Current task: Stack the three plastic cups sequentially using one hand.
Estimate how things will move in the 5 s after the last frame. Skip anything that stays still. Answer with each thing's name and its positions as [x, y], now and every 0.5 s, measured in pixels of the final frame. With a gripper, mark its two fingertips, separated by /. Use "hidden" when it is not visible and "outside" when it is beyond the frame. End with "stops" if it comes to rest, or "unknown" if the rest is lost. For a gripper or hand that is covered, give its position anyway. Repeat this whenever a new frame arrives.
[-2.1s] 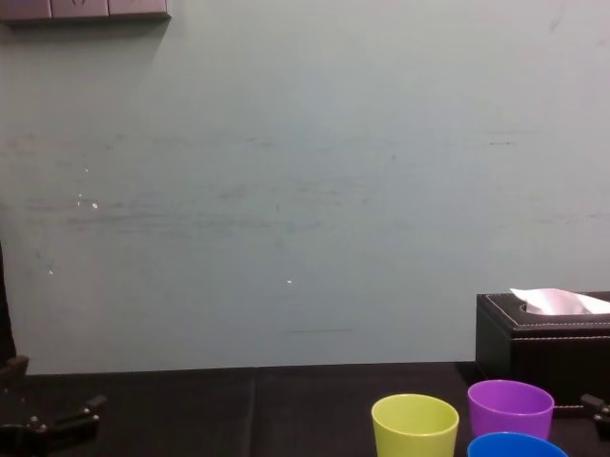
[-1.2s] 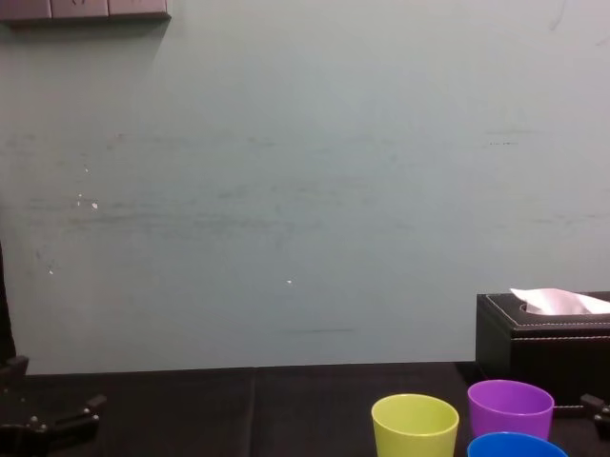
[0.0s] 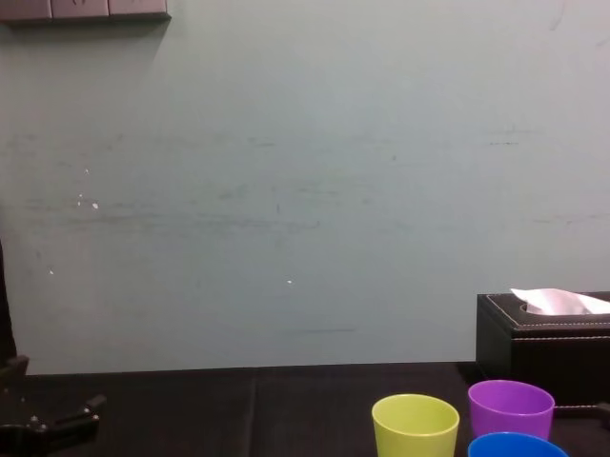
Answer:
blue plastic cup: [514, 455] [514, 455] [514, 455] [514, 455] [514, 455] [514, 455] [514, 455] [514, 455] [512, 455] [486, 422] [454, 379]

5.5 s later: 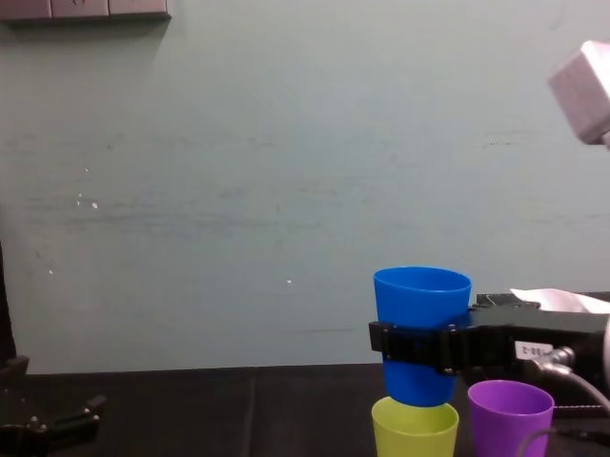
blue plastic cup: [421, 335] [409, 352] [412, 368] [413, 378] [415, 444] stops
right gripper: [374, 335]/[434, 318] [364, 350]/[423, 332] [368, 366]/[426, 347] [369, 377]/[427, 357] [360, 380]/[438, 353] [420, 347]/[510, 322] [515, 403]/[589, 377] [529, 455]/[600, 439] [502, 455]/[574, 444] [481, 455]/[549, 439] [464, 452]/[534, 429]

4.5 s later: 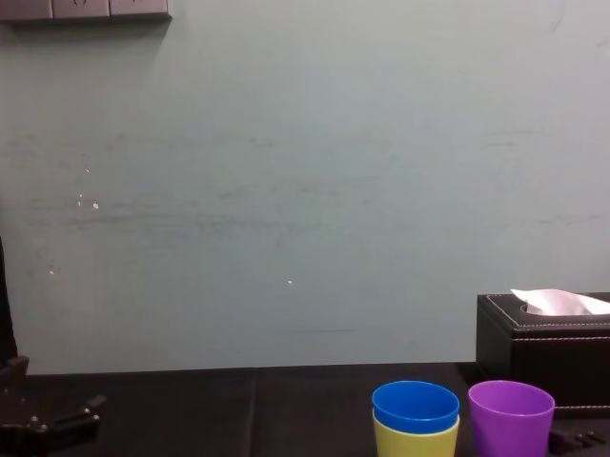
purple plastic cup: [510, 440] [510, 440] [510, 440] [509, 439] [499, 423] [478, 386] [456, 348] [439, 330] [427, 342] [416, 353] [414, 370]
right gripper: [481, 455]/[549, 439] [464, 452]/[534, 429] [461, 449]/[526, 426] [469, 447]/[523, 428] [462, 430]/[516, 411] [439, 391]/[496, 374] [416, 353]/[476, 336] [398, 334]/[460, 317] [388, 344]/[448, 327] [378, 355]/[437, 336] [376, 372]/[434, 352]

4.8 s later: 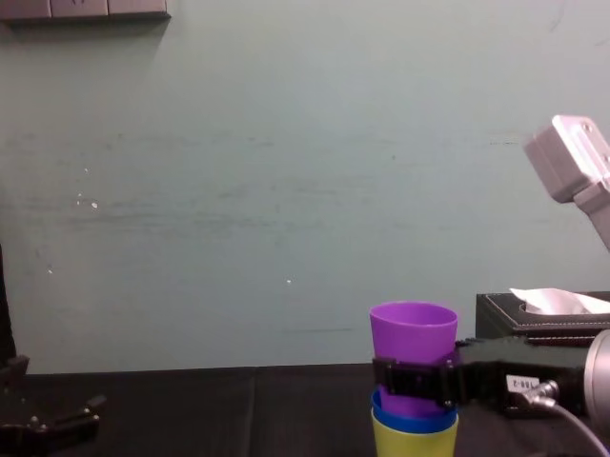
purple plastic cup: [414, 368] [414, 373] [415, 430] stops
right gripper: [376, 369]/[434, 350] [376, 375]/[434, 355] [370, 378]/[442, 351] [430, 357]/[508, 339] [483, 360]/[566, 347] [491, 405]/[572, 389] stops

